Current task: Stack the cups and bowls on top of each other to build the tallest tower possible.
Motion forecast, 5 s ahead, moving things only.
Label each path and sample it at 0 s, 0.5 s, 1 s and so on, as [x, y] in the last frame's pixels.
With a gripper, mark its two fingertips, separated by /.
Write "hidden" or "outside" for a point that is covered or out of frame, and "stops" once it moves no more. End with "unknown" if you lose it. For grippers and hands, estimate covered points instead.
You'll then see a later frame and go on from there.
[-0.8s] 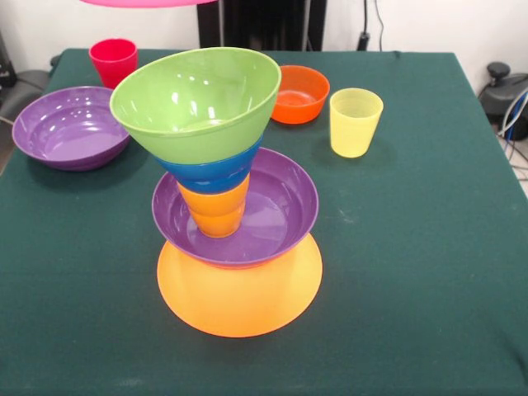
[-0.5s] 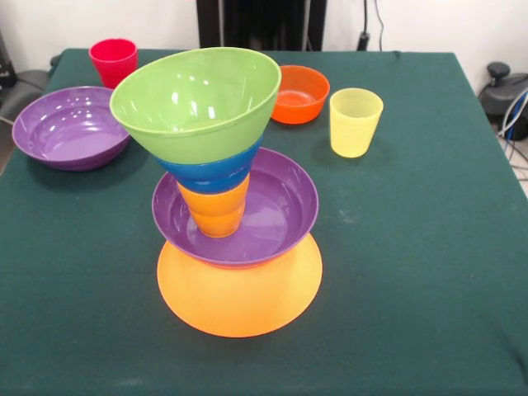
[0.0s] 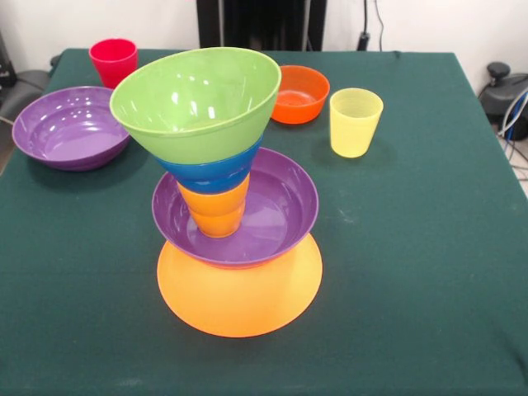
large pink bowl: hidden [124, 0] [135, 0] [146, 1] [156, 11] [162, 32] [169, 42] [176, 48] [181, 56] [185, 62] [188, 64]
gripper: outside outside outside [246, 1]/[246, 1] [261, 28]/[261, 28] [265, 47]/[265, 47] [269, 58]/[269, 58] [276, 59]/[276, 59] [284, 67]/[284, 67] [287, 77]/[287, 77] [288, 80]/[288, 80]

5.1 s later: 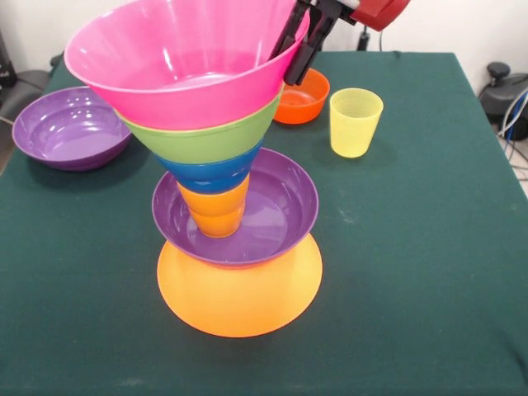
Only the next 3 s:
gripper: [288, 80]/[288, 80] [312, 92]/[268, 71] [314, 85]/[269, 63] [321, 71]/[275, 47] [354, 45]/[306, 19] [387, 31]/[338, 4] [400, 26]/outside

